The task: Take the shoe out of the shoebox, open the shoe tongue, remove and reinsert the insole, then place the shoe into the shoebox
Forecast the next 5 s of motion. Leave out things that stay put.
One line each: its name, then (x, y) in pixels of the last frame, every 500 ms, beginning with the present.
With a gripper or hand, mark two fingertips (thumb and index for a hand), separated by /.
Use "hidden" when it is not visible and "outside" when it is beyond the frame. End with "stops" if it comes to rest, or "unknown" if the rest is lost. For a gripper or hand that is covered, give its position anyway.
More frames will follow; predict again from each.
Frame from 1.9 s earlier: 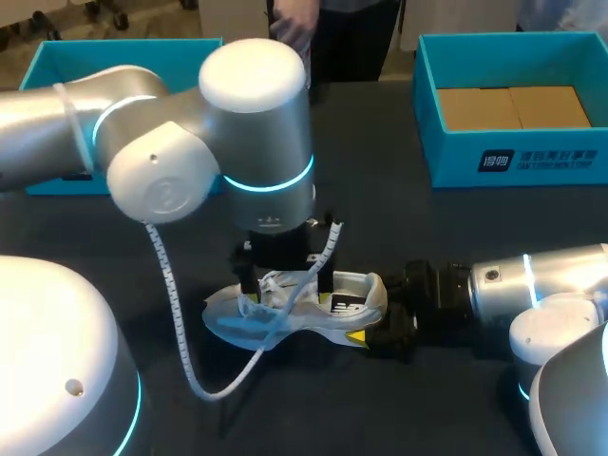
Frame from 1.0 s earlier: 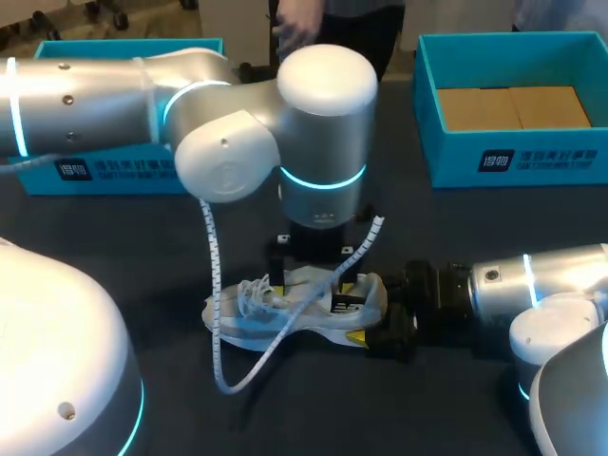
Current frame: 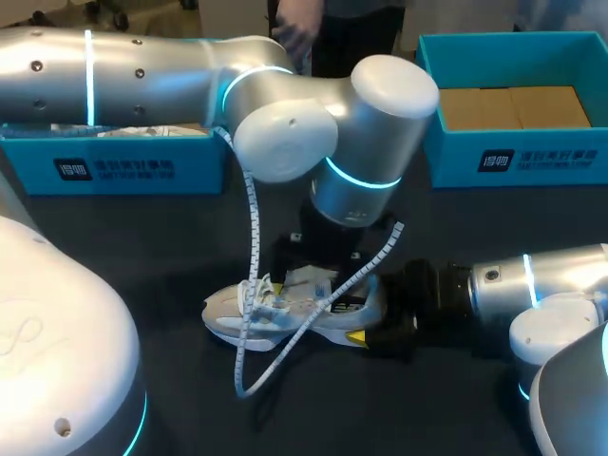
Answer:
robot's left gripper: (280, 290)/(329, 294) (289, 290)/(314, 292) (288, 285)/(290, 285) (260, 275)/(263, 274) (229, 279)/(231, 279) (217, 292)/(223, 291) (193, 286)/(219, 282) (187, 253)/(221, 254) (200, 227)/(210, 232) (205, 215)/(206, 215) (248, 224)/(249, 225)

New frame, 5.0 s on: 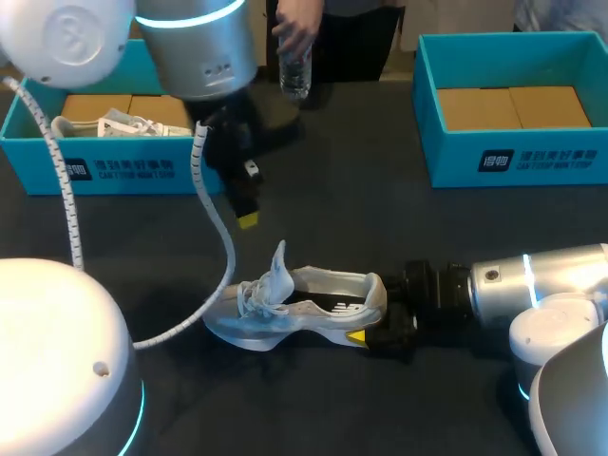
robot's left gripper: (248, 224)/(249, 225) (265, 225)/(265, 225) (285, 225)/(285, 225) (318, 245)/(318, 246) (323, 257)/(323, 258) (341, 263)/(341, 264) (341, 284)/(341, 285) (337, 295)/(337, 295) (330, 303)/(330, 303) (323, 313)/(323, 314) (310, 316)/(310, 316)

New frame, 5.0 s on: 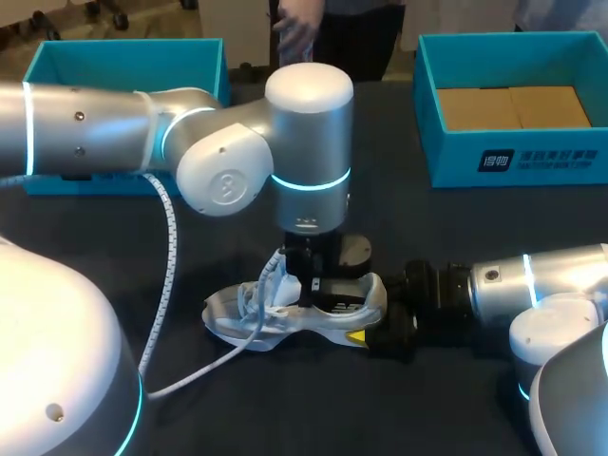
blue and black insole: (315, 304) (315, 304) (315, 304) (315, 301) (315, 297) (315, 292) (316, 289) (317, 287) stops
clear water bottle: (295, 63) (284, 72) (289, 76) (293, 76) hidden (291, 76) (291, 77) (291, 77) (290, 76) (288, 77) (287, 81)
human hand: (275, 28)/(279, 48) (258, 39)/(264, 58) (265, 43)/(272, 61) (274, 42)/(276, 62) (274, 42)/(279, 61) (269, 43)/(276, 62) (268, 43)/(277, 63) (269, 44)/(277, 63) (265, 40)/(272, 62) (262, 45)/(270, 65) (259, 55)/(269, 75)
robot's left gripper: (310, 316)/(310, 316) (308, 312)/(306, 325) (310, 307)/(308, 324) (312, 301)/(312, 304) (314, 293)/(314, 295) (310, 283)/(310, 285) (306, 276)/(306, 278) (320, 273)/(320, 275) (320, 261)/(323, 275) (319, 251)/(321, 282) (328, 252)/(324, 282)

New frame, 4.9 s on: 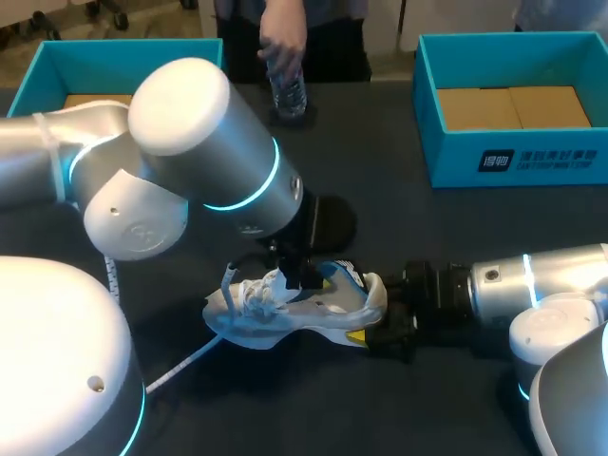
blue and black insole: (318, 283) (318, 283) (318, 283) (318, 283) (318, 283) (318, 283) (318, 283) (319, 280) (321, 276) (329, 266) (348, 254)
clear water bottle: (287, 81) (288, 82) (283, 77) (278, 72) stops
human hand: (259, 55)/(269, 75) (259, 55)/(271, 75) (256, 53)/(270, 71) (252, 50)/(270, 66) (248, 48)/(270, 62) (250, 47)/(271, 63) stops
robot's left gripper: (327, 250)/(324, 282) (334, 253)/(324, 287) (340, 256)/(325, 289) (345, 258)/(331, 287) (347, 258)/(328, 288) (347, 266)/(331, 289) (351, 260)/(333, 286) (353, 264)/(343, 279) (355, 263)/(353, 266) (361, 248)/(360, 251) (396, 231)/(395, 234)

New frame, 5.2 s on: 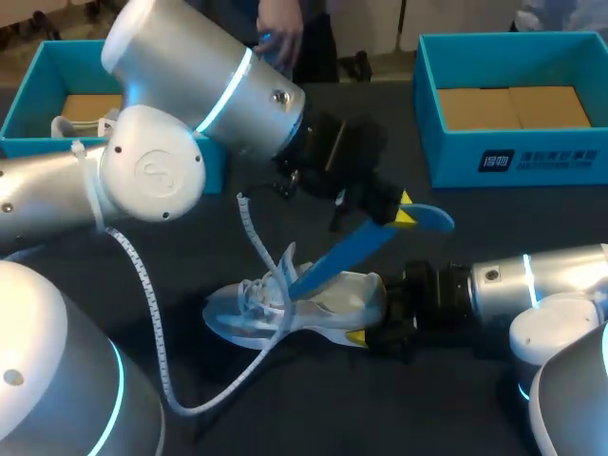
blue and black insole: (358, 248) (363, 241) (386, 208) (404, 162) (407, 153) (425, 117) (415, 105) (378, 107) (340, 109) (325, 109) (325, 108)
robot's left gripper: (413, 220)/(412, 223) (413, 217)/(412, 220) (433, 179)/(432, 183) (439, 120)/(438, 124) (439, 117)/(438, 121) (451, 52)/(450, 56) (441, 47)/(440, 51) (381, 49)/(380, 53) (349, 48)/(348, 52) stops
robot's right gripper: (347, 335)/(350, 296) (347, 335)/(349, 296) (347, 335)/(349, 296) (347, 335)/(350, 296) (347, 335)/(350, 296) (347, 335)/(349, 296) (347, 335)/(349, 296) (347, 335)/(349, 296) (347, 335)/(350, 296) (356, 338)/(360, 295) (373, 319)/(378, 274)

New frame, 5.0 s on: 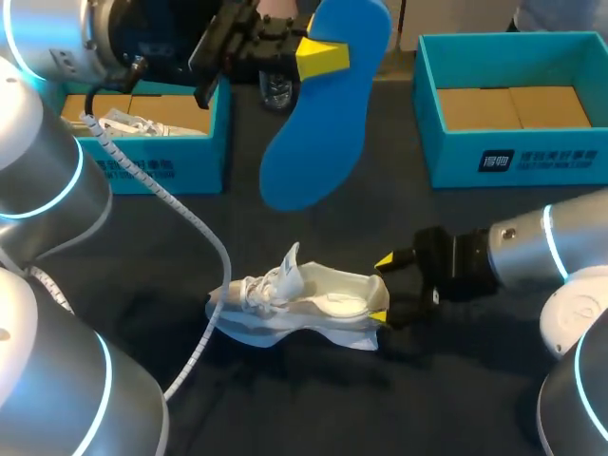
white sneaker: (299, 306) (299, 306) (299, 306) (299, 306) (299, 306) (299, 306) (300, 306) (300, 306) (306, 301) (312, 293) (311, 290)
clear water bottle: (275, 71) hidden hidden hidden hidden hidden hidden (325, 11) (389, 23) hidden hidden
human hand: (257, 44)/(275, 60) outside outside outside outside outside outside (309, 9)/(320, 17) (393, 9)/(402, 23) outside outside
robot's right gripper: (373, 319)/(378, 274) (376, 307)/(382, 262) (374, 315)/(381, 269) (366, 319)/(374, 273) (359, 310)/(365, 264) (337, 292)/(341, 249) (332, 300)/(335, 270) (332, 291)/(332, 289) (332, 286)/(333, 285) (348, 288)/(349, 287) (349, 294)/(351, 293)

